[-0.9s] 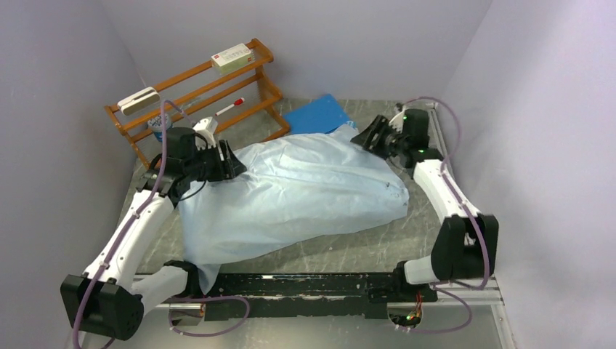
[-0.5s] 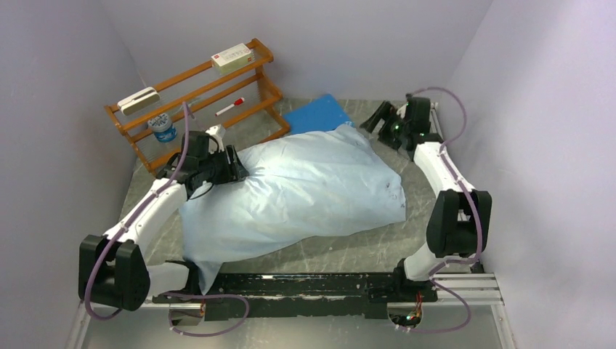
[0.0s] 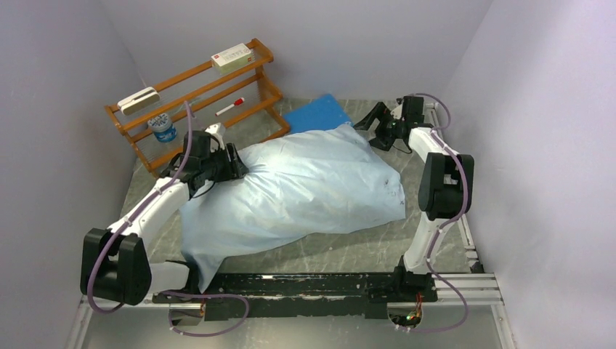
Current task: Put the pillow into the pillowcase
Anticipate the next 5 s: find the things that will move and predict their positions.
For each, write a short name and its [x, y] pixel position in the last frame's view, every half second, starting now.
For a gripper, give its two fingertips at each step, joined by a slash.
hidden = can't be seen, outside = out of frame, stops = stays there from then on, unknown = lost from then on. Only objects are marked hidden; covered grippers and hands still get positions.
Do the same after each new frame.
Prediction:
pillow in light blue pillowcase: [287, 193] [287, 192] [292, 192] [293, 196] [293, 199] [293, 198] [293, 197] [294, 197] [312, 193] [322, 191] [321, 190]
robot's left gripper: [234, 173]/[247, 171] [244, 148]/[259, 148] [250, 152]/[265, 152] [245, 154]/[261, 154] [216, 163]/[232, 160] [215, 145]/[231, 142] [188, 162]/[212, 155] [203, 191]/[211, 187] [247, 170]/[248, 169] [231, 148]/[250, 145] [226, 168]/[244, 163]
robot's right gripper: [354, 127]/[367, 142] [358, 107]/[358, 107] [390, 106]/[390, 106] [406, 107]/[421, 116] [343, 131]/[351, 133] [349, 127]/[360, 132] [350, 117]/[374, 125] [346, 134]/[370, 141] [348, 133]/[371, 140] [332, 151]/[353, 156] [351, 143]/[376, 152]

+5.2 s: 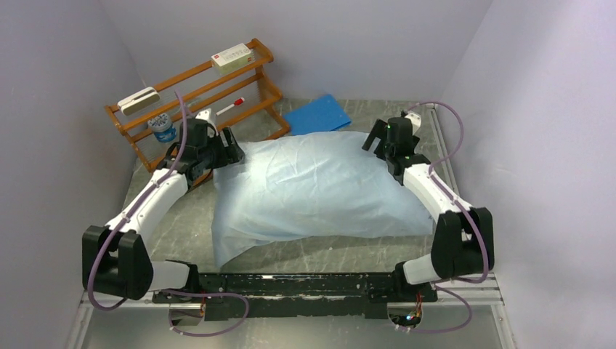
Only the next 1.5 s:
robot's left gripper: [223, 159]/[242, 153] [216, 148]/[242, 147] [210, 140]/[237, 146] [205, 138]/[232, 147]
robot's right gripper: [368, 142]/[392, 153] [366, 120]/[393, 130] [341, 128]/[369, 133] [346, 134]/[373, 136]

